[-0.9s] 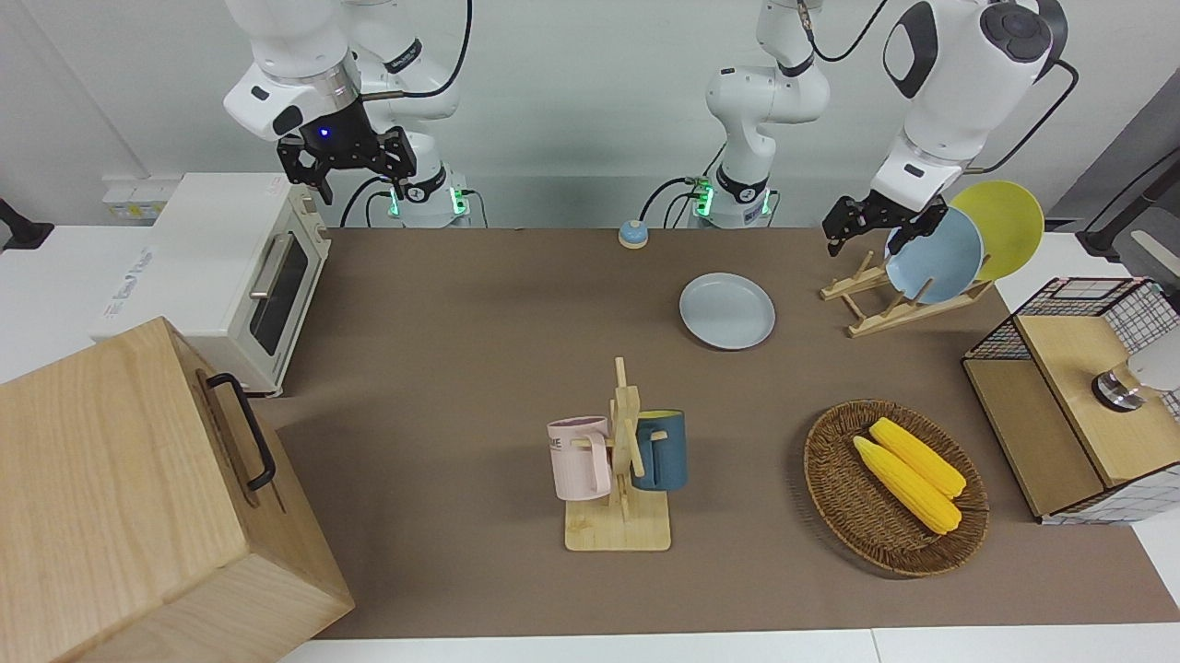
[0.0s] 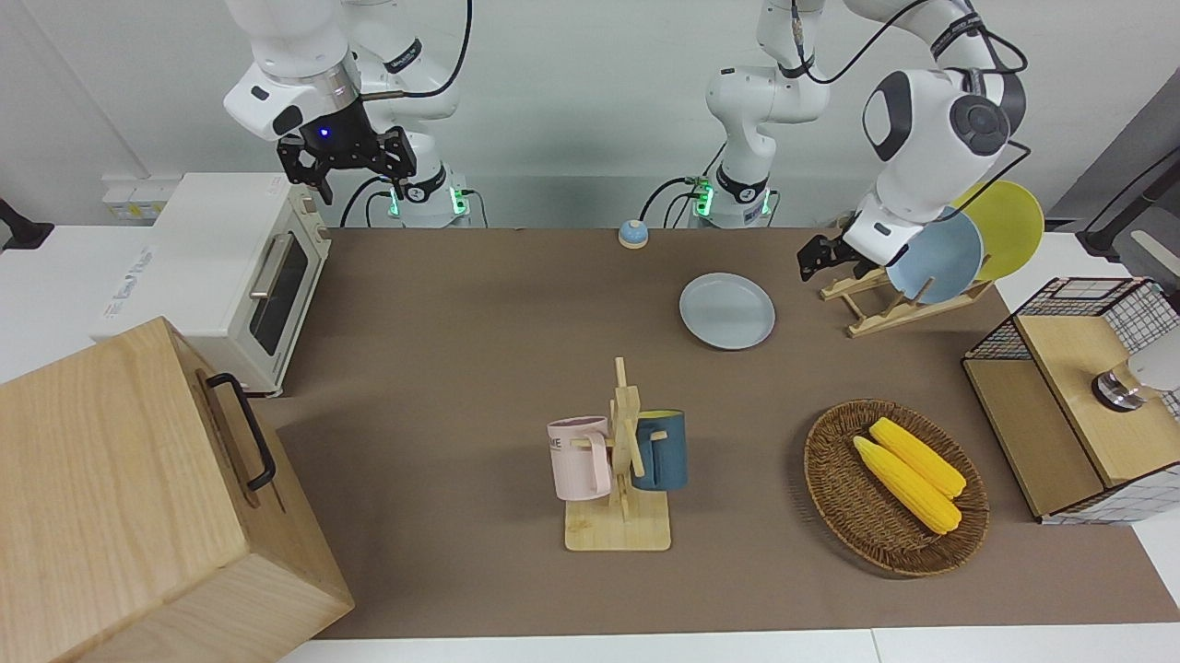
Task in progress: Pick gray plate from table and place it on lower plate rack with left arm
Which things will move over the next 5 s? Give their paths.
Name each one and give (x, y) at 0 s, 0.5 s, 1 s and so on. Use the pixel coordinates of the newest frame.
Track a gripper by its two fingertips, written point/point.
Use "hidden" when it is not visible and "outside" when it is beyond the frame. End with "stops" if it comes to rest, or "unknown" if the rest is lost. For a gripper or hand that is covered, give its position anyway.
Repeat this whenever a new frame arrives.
gray plate: (726, 309) (726, 309) (726, 309) (726, 311) (732, 313) (744, 327) (771, 323) (835, 291) (878, 272) (882, 277) (884, 282)
robot's left gripper: (807, 275)/(856, 272) (782, 308)/(826, 303) (763, 305)/(804, 301) (761, 312)/(787, 308) (771, 310)/(774, 310) (786, 315)/(787, 315) (839, 293)/(840, 292) (898, 246)/(900, 245) (933, 224)/(935, 223) (924, 232)/(925, 230) (909, 240)/(910, 239)

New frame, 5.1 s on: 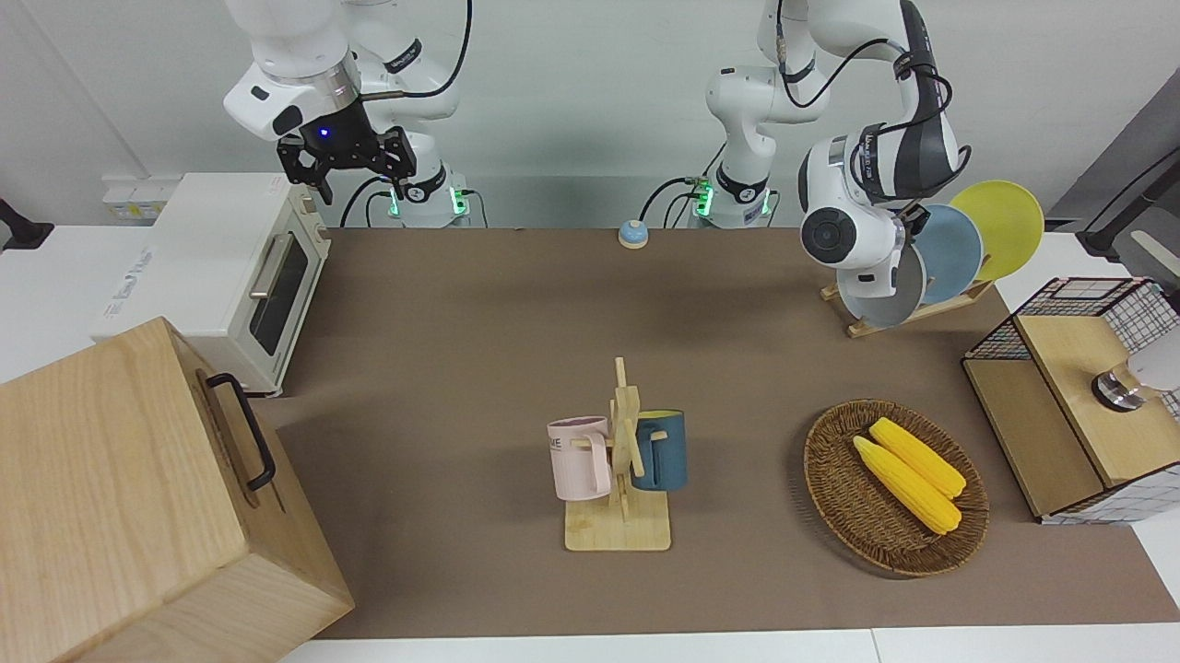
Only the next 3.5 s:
robot's left gripper: (909, 240)/(910, 239) (908, 240)/(909, 239) (897, 251)/(918, 229) (879, 262)/(918, 223) (842, 282)/(882, 245) (819, 257)/(871, 237) (828, 233)/(884, 232) (832, 233)/(888, 232)

